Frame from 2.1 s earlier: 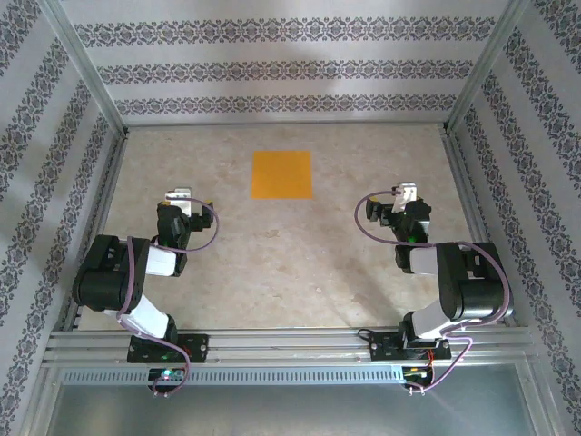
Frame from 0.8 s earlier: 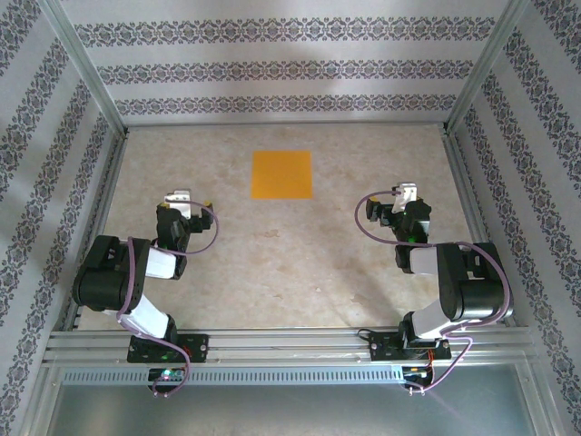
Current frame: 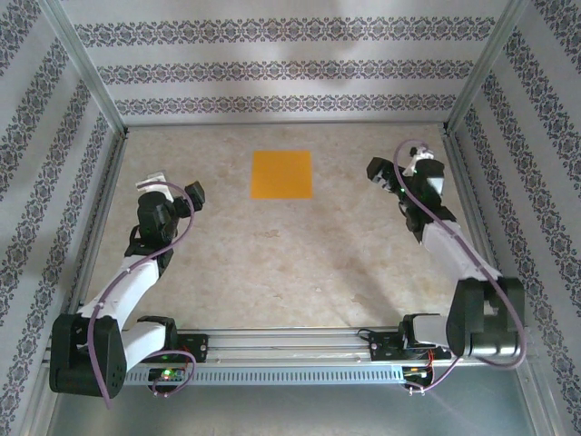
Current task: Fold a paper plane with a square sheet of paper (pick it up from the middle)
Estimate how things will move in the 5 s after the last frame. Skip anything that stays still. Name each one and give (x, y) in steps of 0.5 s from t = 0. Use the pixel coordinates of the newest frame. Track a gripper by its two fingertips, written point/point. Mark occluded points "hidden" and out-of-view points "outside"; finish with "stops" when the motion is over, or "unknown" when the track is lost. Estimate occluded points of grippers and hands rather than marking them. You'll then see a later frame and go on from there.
orange square paper sheet: (281, 174) (281, 174) (281, 174) (286, 196) (283, 228) (281, 235) (281, 235) (282, 237) (282, 237) (283, 240) (289, 223)
robot's left gripper: (163, 192)/(193, 183) (180, 196)/(206, 184) (189, 198)/(214, 186) (193, 199)/(217, 187) (214, 214)/(239, 201) (251, 229)/(279, 221) (269, 233)/(296, 230) (272, 235)/(297, 234) (271, 236)/(294, 235) (276, 237)/(286, 237) (283, 215)/(290, 212)
robot's right gripper: (374, 162)/(400, 173) (295, 167)/(315, 176) (283, 172)/(302, 181) (288, 192)/(309, 200) (285, 235)/(306, 245) (321, 208)/(345, 222) (337, 212)/(362, 226) (335, 212)/(359, 225) (335, 211)/(358, 224) (335, 210)/(357, 223) (327, 201)/(347, 214)

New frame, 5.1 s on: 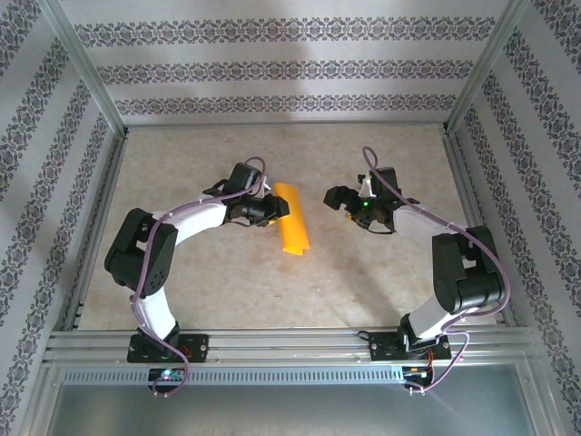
orange square paper sheet: (290, 218) (284, 230) stops
robot's left gripper: (282, 217)/(289, 214) (274, 230)/(281, 227) (271, 232)/(277, 230) (271, 232)/(277, 230) (270, 232)/(277, 231) (270, 232)/(277, 230) (270, 232)/(277, 230) (270, 232)/(277, 230) (270, 232)/(277, 230) (254, 224)/(267, 222) (277, 222)/(284, 219)
robot's right gripper: (326, 201)/(345, 214) (311, 210)/(329, 221) (306, 216)/(321, 226) (305, 214)/(320, 224) (304, 214)/(319, 224) (302, 216)/(317, 225) (290, 223)/(297, 227) (286, 225)/(292, 228) (289, 231)/(293, 233) (292, 234)/(294, 235) (293, 234)/(295, 235)

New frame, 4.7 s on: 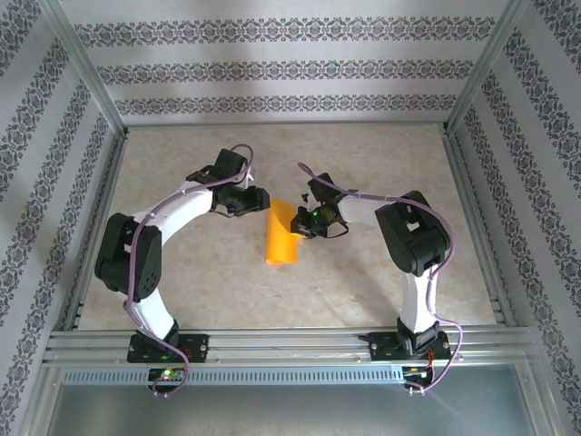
robot's left gripper: (256, 210)/(268, 207) (277, 231)/(283, 229) (268, 235)/(274, 233) (253, 236)/(259, 234) (273, 241)/(278, 239) (251, 250)/(256, 248) (273, 245)/(277, 244) (259, 262)/(264, 261) (276, 250)/(280, 249) (262, 272)/(266, 271) (268, 237)/(271, 236)

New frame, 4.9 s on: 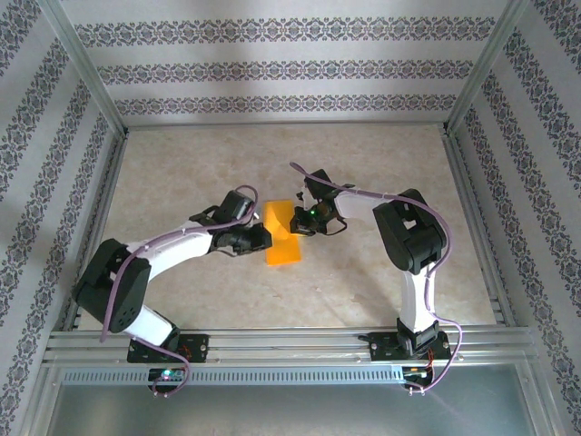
robot's left gripper: (267, 246)/(270, 245) (273, 233)/(276, 231) (267, 232)/(270, 231) (267, 232)/(270, 231) (268, 232)/(271, 231) (268, 230)/(273, 228) (268, 219)/(273, 218) (260, 217)/(265, 215) (258, 208)/(262, 206) (267, 214)/(271, 212) (254, 210)/(258, 208)
robot's right gripper: (294, 233)/(294, 234) (293, 233)/(294, 233) (293, 233)/(294, 233) (293, 231)/(294, 231) (286, 220)/(287, 220) (289, 225)/(290, 225) stops

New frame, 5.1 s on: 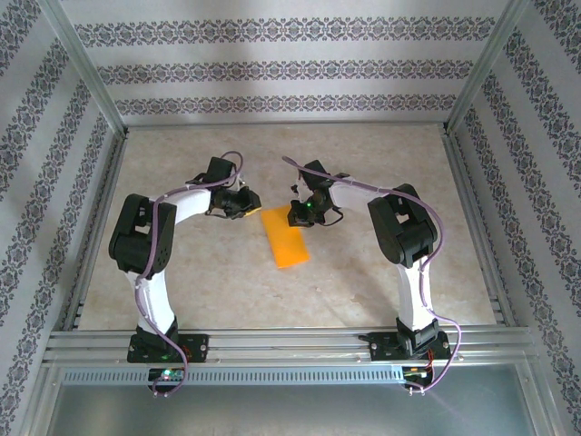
robot's left gripper: (257, 209)/(261, 207) (269, 224)/(272, 222) (270, 223)/(273, 221) (270, 223)/(272, 222) (270, 223)/(272, 222) (271, 223)/(273, 222) (277, 224)/(282, 222) (278, 243)/(282, 240) stops
robot's right gripper: (292, 226)/(293, 226) (293, 227)/(294, 227) (283, 231)/(283, 231) (276, 246)/(276, 246) (277, 257)/(278, 257) (282, 271)/(282, 271) (302, 237)/(307, 239) (308, 240)/(316, 244) (304, 252)/(313, 256) (304, 255)/(311, 259) (304, 251)/(309, 254)

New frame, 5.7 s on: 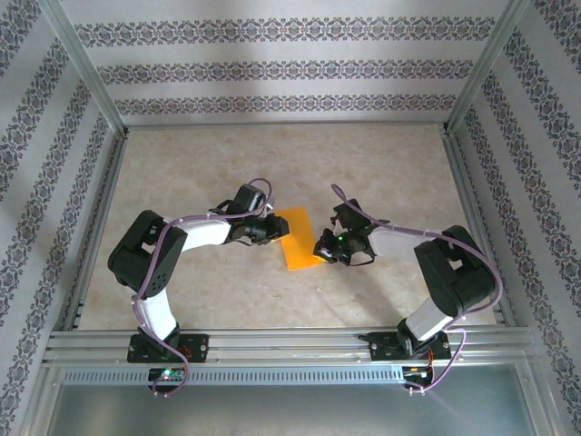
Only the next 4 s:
robot's right gripper: (314, 255)/(315, 255) (320, 253)/(320, 253) (315, 250)/(318, 252) (315, 255)/(316, 256) (309, 244)/(309, 244) (300, 245)/(301, 245) (299, 244)/(300, 244) stops

